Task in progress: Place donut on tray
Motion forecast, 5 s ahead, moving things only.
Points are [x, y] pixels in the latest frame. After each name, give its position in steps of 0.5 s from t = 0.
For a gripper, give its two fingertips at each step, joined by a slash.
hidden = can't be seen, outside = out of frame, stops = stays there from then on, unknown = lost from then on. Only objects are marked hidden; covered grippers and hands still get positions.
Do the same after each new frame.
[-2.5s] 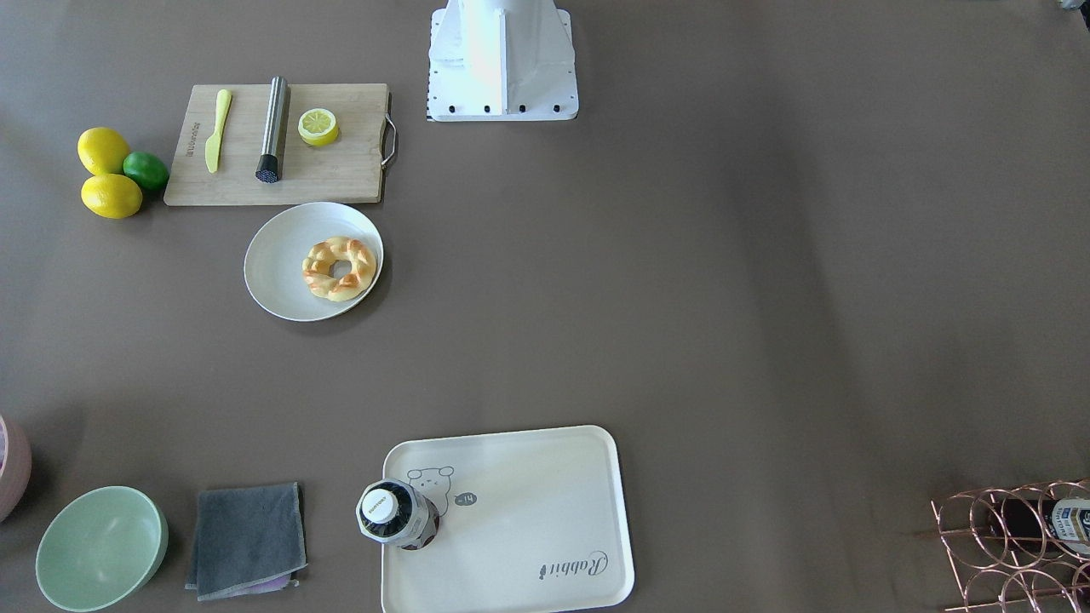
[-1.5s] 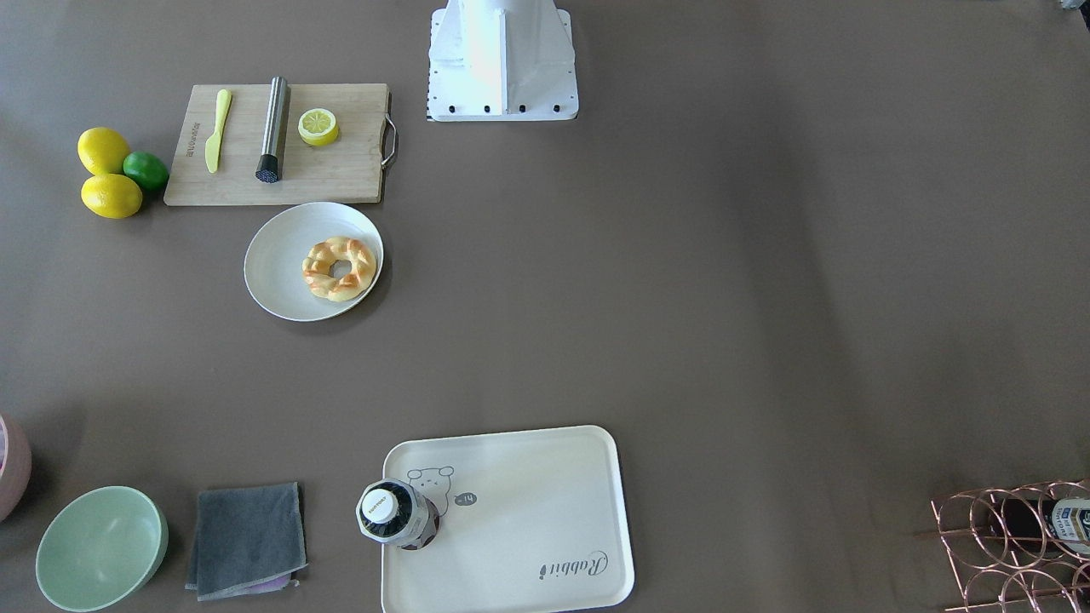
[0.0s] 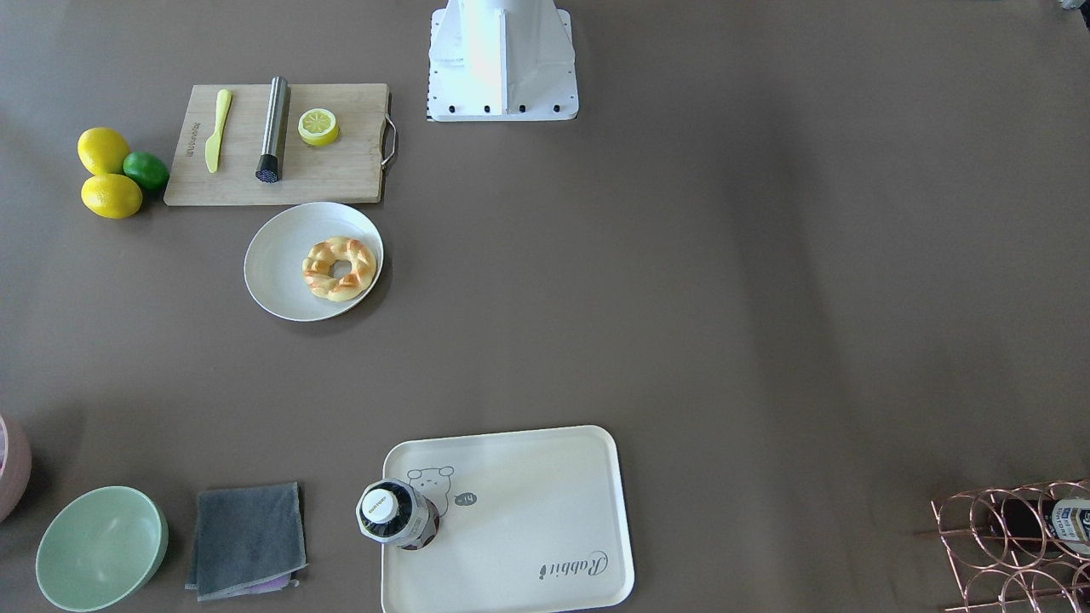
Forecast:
left gripper: outside outside outside outside outside outside [83, 298]/[18, 305] [148, 282]/[103, 287] [214, 265]/[187, 270] [263, 253]/[252, 257] [273, 254]/[267, 257]

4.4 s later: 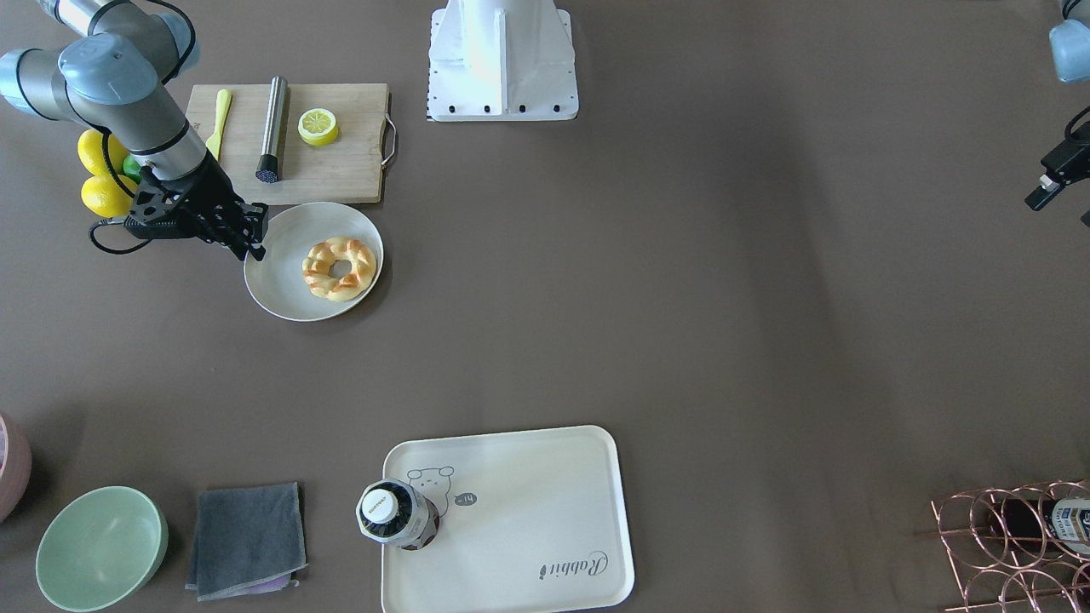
white round plate: [313, 261] [329, 259] [344, 266] [443, 255] [553, 241] [663, 227] [679, 228] [693, 230] [705, 233] [690, 250] [675, 267]
golden twisted donut: [339, 269] [355, 264] [370, 273] [467, 265] [575, 254] [683, 244] [699, 246] [713, 248] [724, 252] [708, 267] [691, 283]
left gripper: [261, 254]/[247, 257] [270, 252]/[263, 256] [281, 260]/[275, 263] [379, 240]/[372, 243] [488, 216]/[481, 219] [596, 193]/[589, 194] [613, 193]/[607, 195] [629, 194]/[622, 195] [642, 194]/[634, 195] [626, 188]/[594, 186] [610, 183]/[554, 177]
right gripper: [1030, 206]/[1083, 221] [1030, 206]/[1083, 221] [1030, 206]/[1083, 221] [966, 212]/[1016, 223] [894, 218]/[940, 226] [822, 225]/[865, 228] [799, 219]/[831, 222] [778, 213]/[797, 216] [757, 209]/[765, 212] [744, 224]/[752, 228] [731, 240]/[738, 243]

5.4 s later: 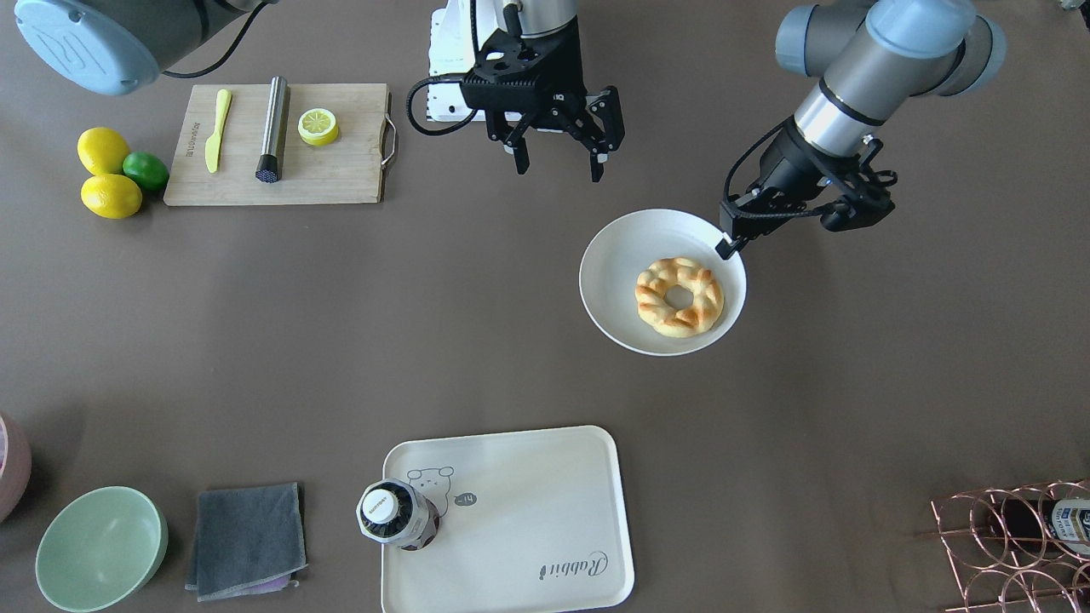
white round plate: [663, 281] [637, 413] [609, 527] [567, 542] [552, 538] [541, 530] stops
golden twisted donut: [678, 296] [656, 423] [631, 533] [589, 552] [573, 549] [562, 542] stops
left gripper: [596, 179]/[521, 170] [390, 254]/[304, 254] [194, 318]/[107, 325] [48, 317]/[15, 324] outside outside outside outside outside outside outside
right gripper: [720, 252]/[727, 255] [681, 360]/[688, 364] [641, 454]/[648, 459] [598, 475]/[606, 480] [661, 418]/[684, 421] [745, 345]/[784, 346] outside outside outside outside outside

